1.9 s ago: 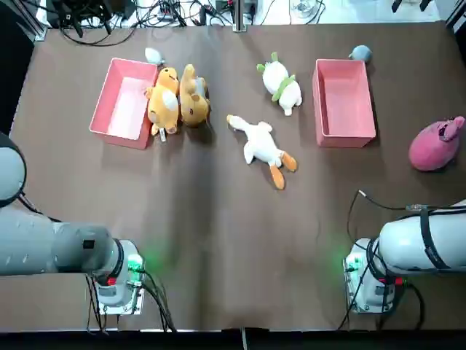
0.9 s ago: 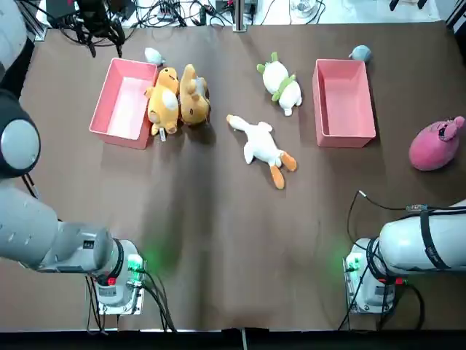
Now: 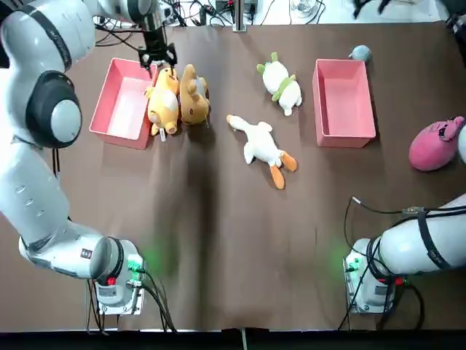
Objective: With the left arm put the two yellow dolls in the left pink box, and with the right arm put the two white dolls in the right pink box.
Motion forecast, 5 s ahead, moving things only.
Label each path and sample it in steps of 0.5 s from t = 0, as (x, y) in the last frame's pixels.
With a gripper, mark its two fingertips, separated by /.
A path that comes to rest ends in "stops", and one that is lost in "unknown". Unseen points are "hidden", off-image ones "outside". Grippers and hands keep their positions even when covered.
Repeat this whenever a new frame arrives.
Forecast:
yellow plush doll: (194, 97) (194, 97) (194, 97) (187, 93) (165, 83) (123, 77) (104, 93) (118, 107) stops
white and green plush doll: (281, 84) (281, 84) (281, 84) (281, 84) (281, 84) (281, 84) (286, 78) (319, 74) (341, 96) (345, 107) (345, 110)
pink box: (125, 104) (125, 104) (125, 104) (122, 105) (118, 106) stops
left gripper: (151, 77)/(173, 75) (172, 74)/(194, 69) (183, 86)/(202, 79) (177, 77)/(190, 72) (155, 63)/(166, 58) (117, 57)/(130, 53) (101, 74)/(114, 73) (109, 91)/(121, 90) (107, 77)/(126, 75) (121, 69)/(142, 69) (139, 69)/(159, 71)
right gripper: (355, 18)/(379, 14) (318, 41)/(339, 34) (298, 63)/(317, 54) (283, 81)/(300, 70) (276, 93)/(292, 80) (280, 91)/(292, 81) (286, 82)/(294, 75) (322, 76)/(329, 70) (347, 97)/(354, 92) (353, 109)/(362, 104) (352, 114)/(363, 104)

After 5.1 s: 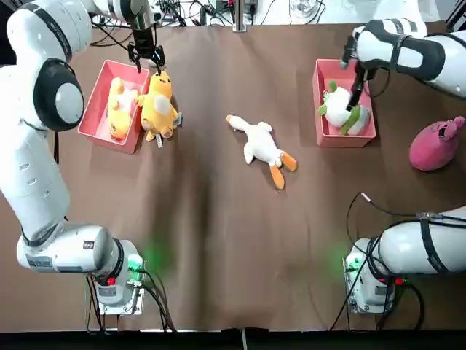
yellow plush doll: (121, 109) (121, 109) (121, 109) (121, 109) (121, 109) (121, 109) (120, 110) (118, 114) (116, 118) (114, 120) (114, 122)
yellow plush doll: (158, 106) (158, 107) (158, 107) (159, 108) (155, 99) (127, 78) (112, 75) (112, 82) (113, 89) (115, 92) (119, 90)
white plush goose: (263, 147) (263, 147) (263, 147) (263, 147) (265, 140) (279, 116) (304, 83) (318, 83) (332, 83) (340, 83) (341, 83)
left gripper: (139, 72)/(159, 74) (146, 78)/(165, 81) (151, 84)/(169, 85) (157, 82)/(168, 83) (151, 69)/(160, 71) (122, 46)/(132, 47) (107, 45)/(117, 46) (110, 56)/(120, 57) (113, 67)/(123, 68) (112, 69)/(124, 70) (107, 60)/(124, 61)
right gripper: (349, 110)/(362, 97) (301, 124)/(315, 109) (267, 143)/(280, 129) (259, 154)/(271, 138) (263, 144)/(270, 134) (278, 117)/(285, 108) (305, 83)/(312, 75) (319, 85)/(327, 76) (334, 87)/(342, 77) (344, 80)/(354, 71) (349, 64)/(362, 55)

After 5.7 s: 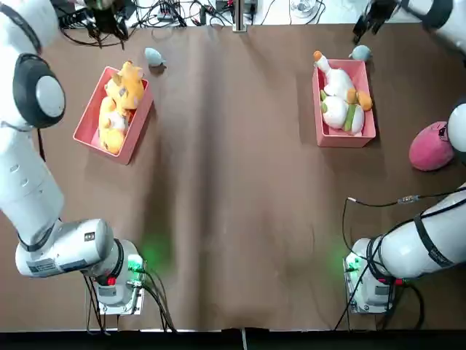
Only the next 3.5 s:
left gripper: (100, 48)/(123, 49) (85, 41)/(110, 39) (70, 34)/(96, 29) (55, 23)/(82, 21) (55, 27)/(84, 24) (62, 40)/(92, 36) (62, 44)/(93, 39) (62, 44)/(93, 39)
right gripper: (355, 42)/(374, 34) (382, 27)/(405, 22) (409, 11)/(437, 10) (410, 5)/(440, 1) (410, 4)/(440, 1) (404, 6)/(432, 6) stops

